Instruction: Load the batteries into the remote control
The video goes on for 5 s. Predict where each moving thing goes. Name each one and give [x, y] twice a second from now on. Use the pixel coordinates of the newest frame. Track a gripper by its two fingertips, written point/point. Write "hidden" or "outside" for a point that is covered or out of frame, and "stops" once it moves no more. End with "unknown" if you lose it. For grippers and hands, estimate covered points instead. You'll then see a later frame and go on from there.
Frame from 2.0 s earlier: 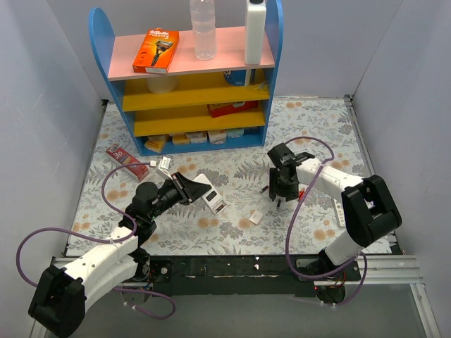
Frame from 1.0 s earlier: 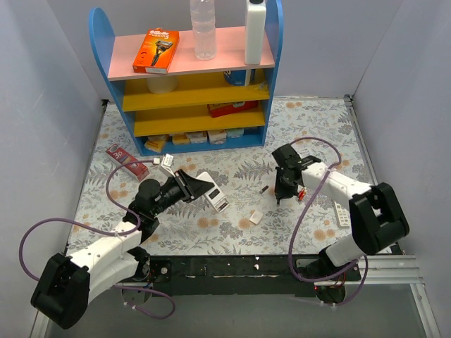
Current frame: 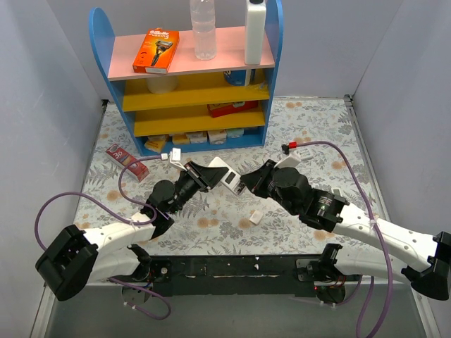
robot's right gripper: [243, 176]/[244, 176] [245, 174]/[246, 175] [240, 177]/[242, 177] [236, 176]/[244, 179] [230, 176]/[241, 180] [231, 180]/[246, 183] [230, 175]/[249, 172] [241, 177]/[246, 173] [237, 184]/[239, 181] stops

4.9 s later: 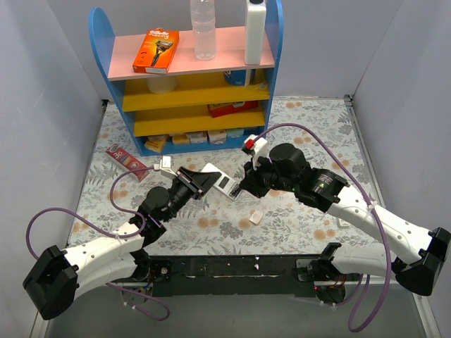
white remote control: [222, 182] [222, 182] [222, 184] [221, 185] [220, 187] [219, 188] [211, 191] [205, 192] stops
small black battery: [235, 191] [234, 192] [233, 194] [232, 196] [230, 199] [229, 200] [222, 201] [216, 201] stops
robot's left gripper: [219, 174]/[220, 172] [219, 174]/[220, 173] [219, 175]/[220, 174] [219, 176]/[221, 175] [220, 179]/[222, 178] [218, 179]/[220, 178] [207, 185]/[209, 183] [200, 184]/[202, 182] stops
robot's right gripper: [239, 184]/[240, 184] [238, 185]/[238, 185] [235, 188]/[235, 188] [235, 189]/[235, 189] [234, 195]/[234, 195] [231, 196]/[234, 194] [242, 209]/[258, 193] [250, 228]/[263, 210] [252, 229]/[263, 214] [252, 226]/[261, 213] [251, 224]/[257, 215]

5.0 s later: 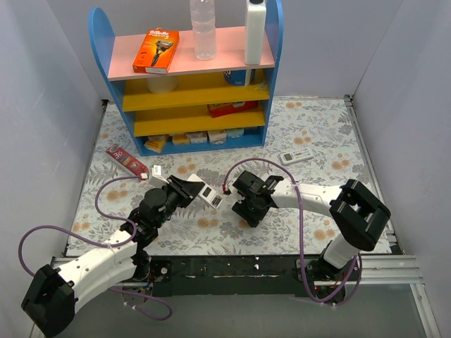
white remote control: [206, 192] [211, 191] stops
robot's left gripper: [201, 184]/[203, 182] [206, 184]/[208, 182] [212, 180]/[214, 178] stops
robot's right gripper: [251, 224]/[257, 215] [247, 215]/[254, 205] [232, 197]/[240, 187] [228, 204]/[235, 193] [228, 203]/[236, 192] [228, 202]/[235, 192] [227, 204]/[235, 192] stops

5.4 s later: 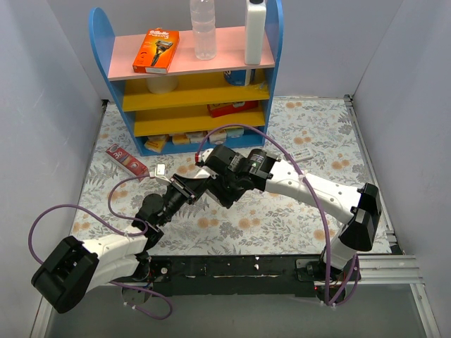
white remote control: [211, 188] [210, 188] [209, 189] hidden hidden [209, 189] [208, 190] [210, 197] [214, 211] [215, 214] [216, 215]
robot's left gripper: [212, 180]/[212, 178] [211, 181]/[211, 180] [209, 180]/[210, 178] [208, 178]/[208, 176] [206, 178]/[207, 176] [207, 182]/[208, 180] [207, 181]/[208, 180] [203, 186]/[207, 177] [172, 182]/[187, 171] [162, 182]/[181, 174] [165, 182]/[184, 174]
robot's right gripper: [223, 203]/[232, 193] [221, 204]/[230, 193] [219, 203]/[229, 192] [215, 199]/[226, 186] [212, 196]/[224, 184] [221, 202]/[236, 185] [211, 206]/[224, 189] [218, 211]/[225, 200] [220, 221]/[226, 210] [222, 224]/[227, 212] [225, 222]/[232, 208]

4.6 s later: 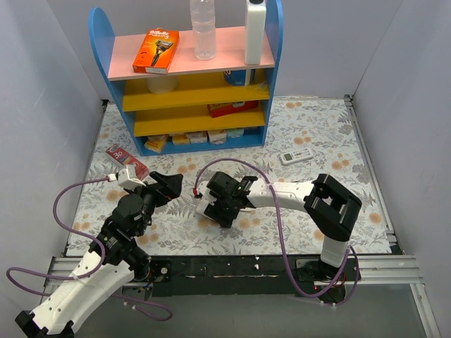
robot's left gripper: [162, 182]/[181, 174] [167, 182]/[186, 175] [179, 180]/[198, 177] [183, 180]/[202, 178] [183, 180]/[202, 178] [184, 180]/[202, 178] [188, 179]/[205, 177] stops
robot's right gripper: [222, 225]/[228, 212] [228, 219]/[234, 207] [242, 217]/[246, 211] [244, 215]/[247, 210] [242, 211]/[245, 206] [243, 210]/[243, 210] [241, 207]/[241, 207] [241, 207]/[241, 207] [246, 212]/[247, 210] [245, 216]/[247, 212] [245, 213]/[245, 213]

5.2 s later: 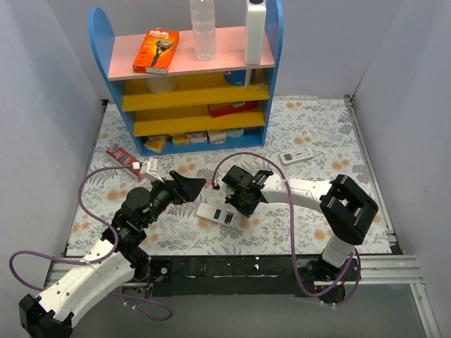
robot's left gripper: [188, 180]/[205, 178] [203, 176]/[215, 184] [215, 163]/[227, 189] [216, 165]/[226, 195] [224, 169]/[230, 191] [226, 173]/[231, 191] [228, 173]/[233, 190] [229, 179]/[233, 193] [228, 182]/[232, 196] [226, 182]/[232, 199] [216, 193]/[232, 208]
robot's right gripper: [244, 213]/[244, 213] [228, 186]/[228, 186] [224, 184]/[224, 184] [223, 183]/[223, 183] [221, 181]/[221, 181] [221, 183]/[221, 183] [222, 182]/[227, 180] [224, 179]/[232, 176] [225, 183]/[230, 181] [227, 187]/[227, 187] [247, 186]/[247, 186]

